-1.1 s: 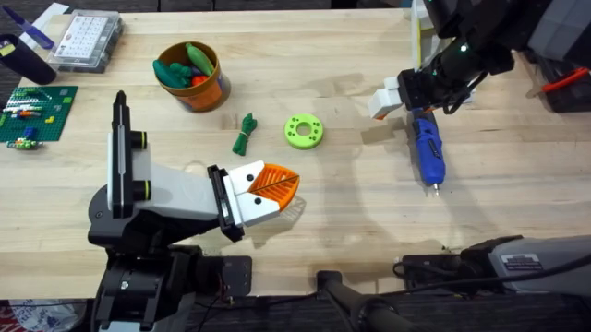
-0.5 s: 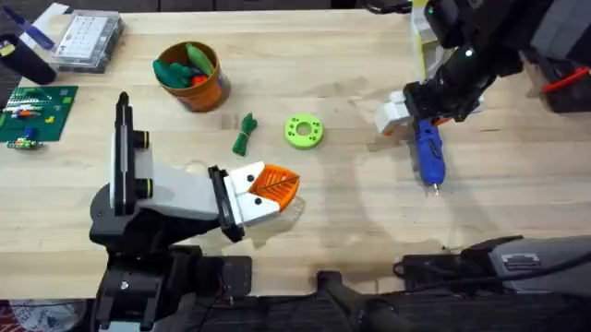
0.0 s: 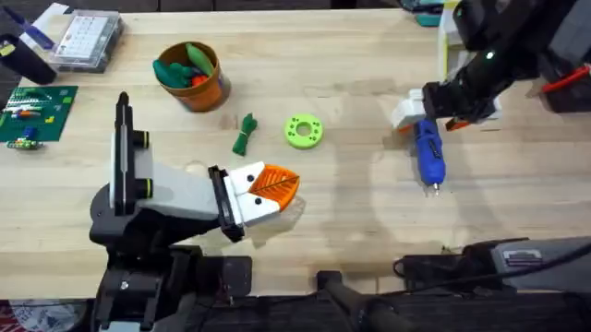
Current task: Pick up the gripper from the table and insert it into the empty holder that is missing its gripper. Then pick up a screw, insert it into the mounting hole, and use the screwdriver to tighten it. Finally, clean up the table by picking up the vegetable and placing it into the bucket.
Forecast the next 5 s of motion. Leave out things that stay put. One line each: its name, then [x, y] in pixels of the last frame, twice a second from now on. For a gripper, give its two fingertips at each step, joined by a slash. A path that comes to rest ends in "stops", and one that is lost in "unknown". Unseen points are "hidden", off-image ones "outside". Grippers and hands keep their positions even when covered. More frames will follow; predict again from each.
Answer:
blue electric screwdriver: [427, 145] [427, 145] [426, 145] [426, 145] [432, 139] [421, 119] [399, 90] [377, 61] [340, 55] [287, 59] [203, 77]
robot's right gripper: [401, 130]/[444, 128] [404, 132]/[444, 132] [399, 131]/[436, 128] [420, 128]/[420, 128] [421, 133]/[421, 133] [437, 82]/[437, 82] [433, 27]/[433, 27] [370, 11]/[370, 11] [313, 6]/[313, 6] [255, 4]/[255, 4] [156, 47]/[156, 47]

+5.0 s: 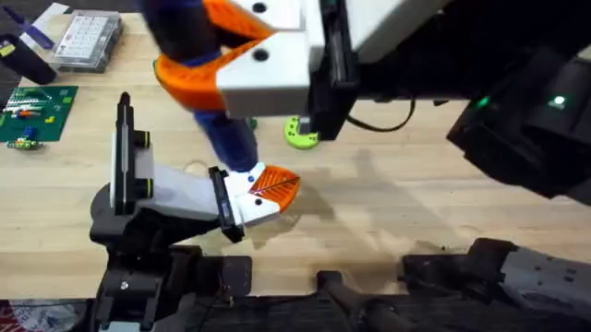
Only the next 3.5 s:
blue electric screwdriver: [203, 77] [200, 81] [197, 84] [195, 85] [197, 89] stops
robot's right gripper: [156, 47]/[156, 47] [151, 69]/[151, 69] [157, 72]/[157, 72] [158, 70]/[158, 70] [160, 76]/[160, 76] stops

